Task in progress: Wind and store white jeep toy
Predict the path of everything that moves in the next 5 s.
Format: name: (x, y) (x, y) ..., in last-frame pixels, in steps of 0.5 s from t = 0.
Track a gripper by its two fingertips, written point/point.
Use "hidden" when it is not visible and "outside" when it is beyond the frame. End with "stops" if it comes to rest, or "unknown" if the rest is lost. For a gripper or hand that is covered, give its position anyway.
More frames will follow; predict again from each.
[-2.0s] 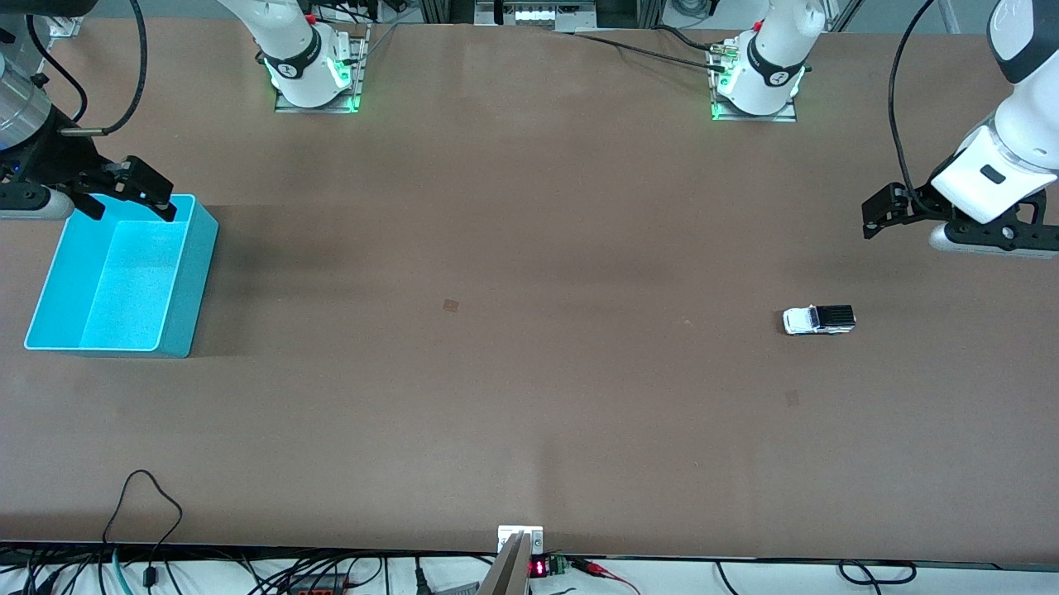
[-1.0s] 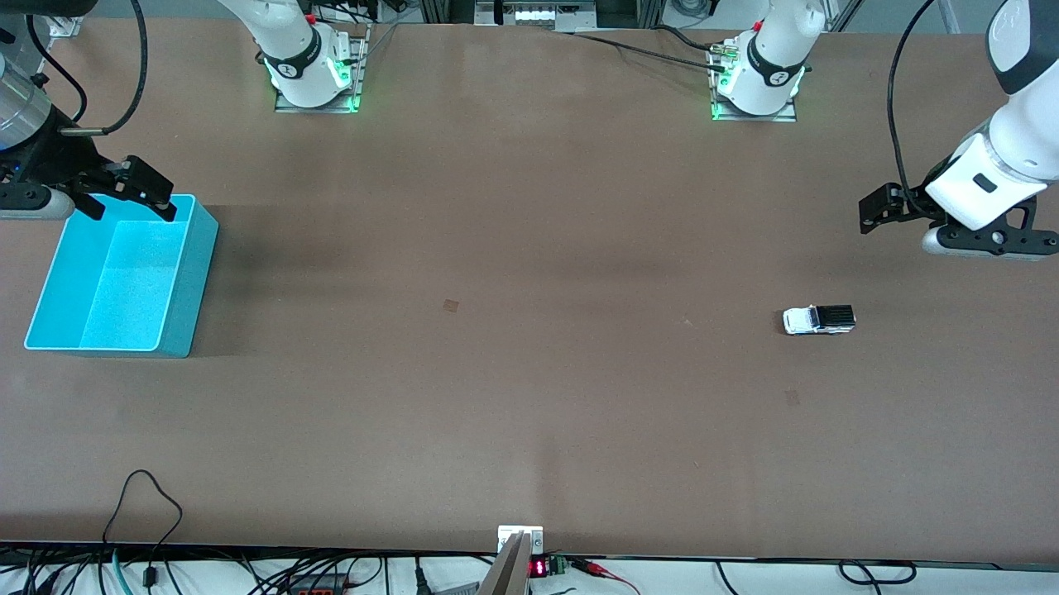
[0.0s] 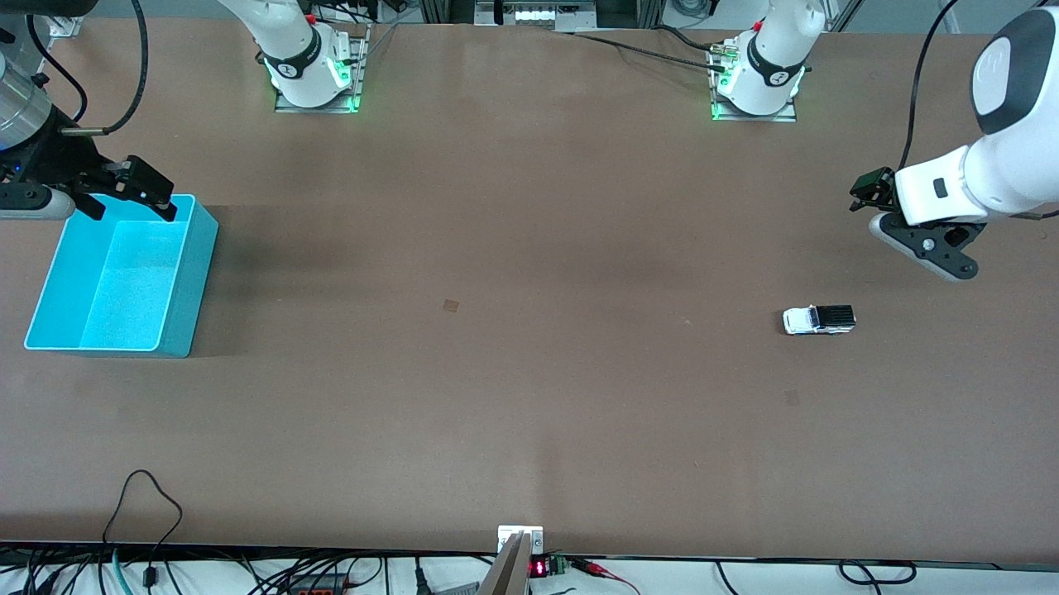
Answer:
white jeep toy: (819, 321) (819, 321) (819, 321) (819, 321) (819, 320) (816, 319) (821, 318) (846, 317) (881, 316) (897, 315) (913, 314)
robot's left gripper: (856, 206)/(907, 237) (866, 240)/(898, 283) (848, 281)/(862, 325) (829, 293)/(839, 335) (822, 296)/(832, 336) (823, 307)/(828, 329) (823, 307)/(827, 329) (855, 306)/(860, 328) (889, 306)/(894, 327) (913, 305)/(918, 326) (921, 305)/(927, 326)

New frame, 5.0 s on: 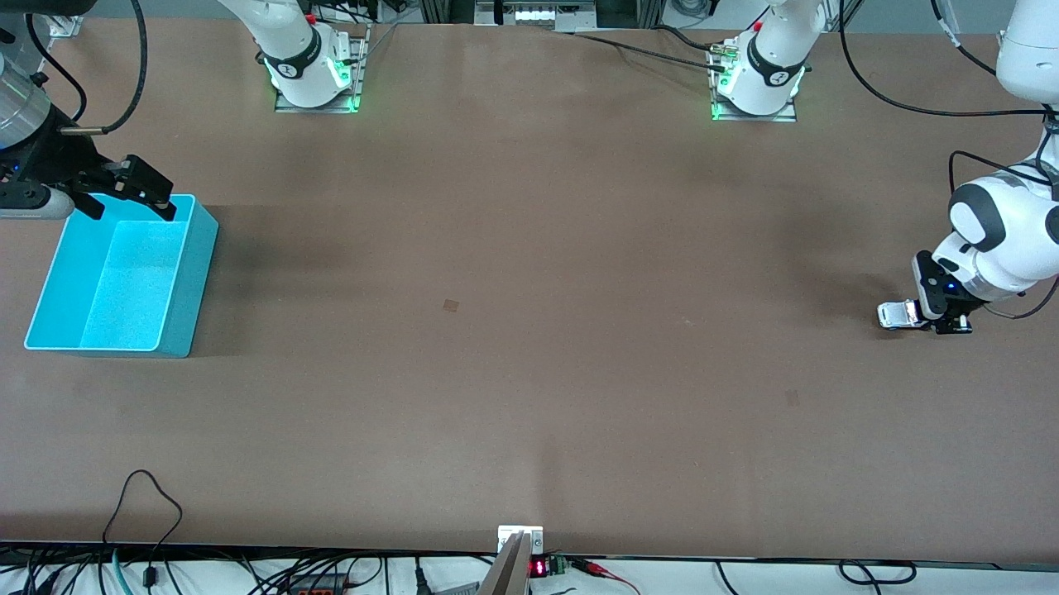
white jeep toy: (913, 314) (897, 314) (836, 314) (741, 314) (624, 313) (509, 311) (401, 309) (318, 307) (285, 307) stops
robot's left gripper: (921, 305)/(927, 326) (916, 296)/(925, 336) (937, 286)/(949, 331) (929, 264)/(948, 312) (911, 245)/(947, 288) (869, 247)/(933, 260) (871, 233)/(934, 231) (868, 220)/(933, 221) (857, 217)/(922, 219) stops
robot's right gripper: (104, 214)/(169, 215) (104, 214)/(169, 215) (104, 213)/(169, 215) (104, 213)/(169, 215) (103, 213)/(169, 215) (103, 213)/(168, 215) (103, 213)/(168, 214) (103, 213)/(168, 214) (106, 213)/(171, 215) (150, 236)/(212, 229) (197, 281)/(242, 247)

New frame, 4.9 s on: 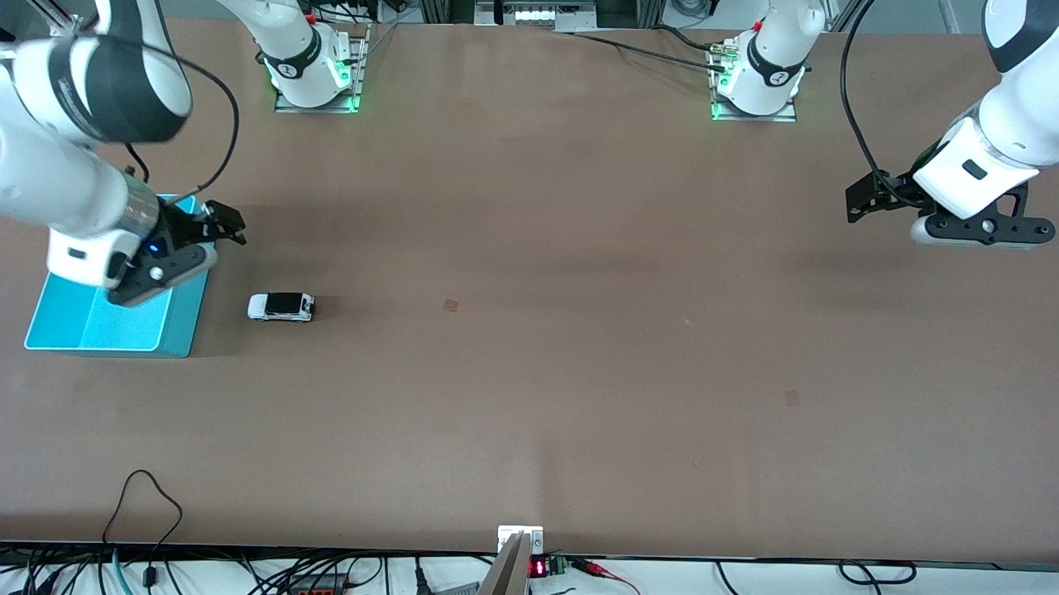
white jeep toy: (281, 307) (281, 307) (281, 307) (281, 307) (281, 307) (267, 309) (253, 311) (226, 305) (183, 283) (150, 260) (130, 247)
robot's right gripper: (186, 266)/(238, 239) (215, 312)/(242, 267) (246, 324)/(262, 280) (267, 321)/(281, 280) (272, 326)/(287, 287) (279, 319)/(286, 298) (262, 326)/(271, 303) (213, 314)/(233, 295) (168, 290)/(194, 278) (110, 260)/(138, 257) (107, 247)/(132, 248)

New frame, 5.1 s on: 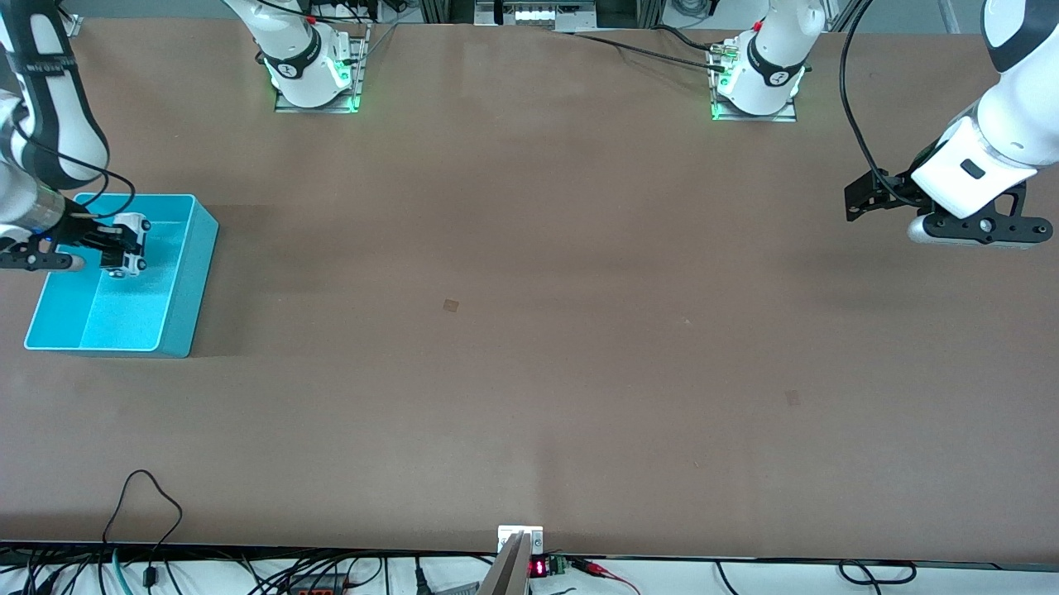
white jeep toy: (127, 245) (151, 251) stops
robot's right gripper: (112, 249)/(137, 250) (135, 253)/(158, 254) (140, 255)/(163, 256) (119, 257)/(159, 258) (92, 254)/(141, 250) (84, 265)/(141, 253) (95, 268)/(158, 253) (101, 239)/(166, 233) (109, 211)/(177, 206) (85, 196)/(156, 194) (100, 184)/(166, 187)

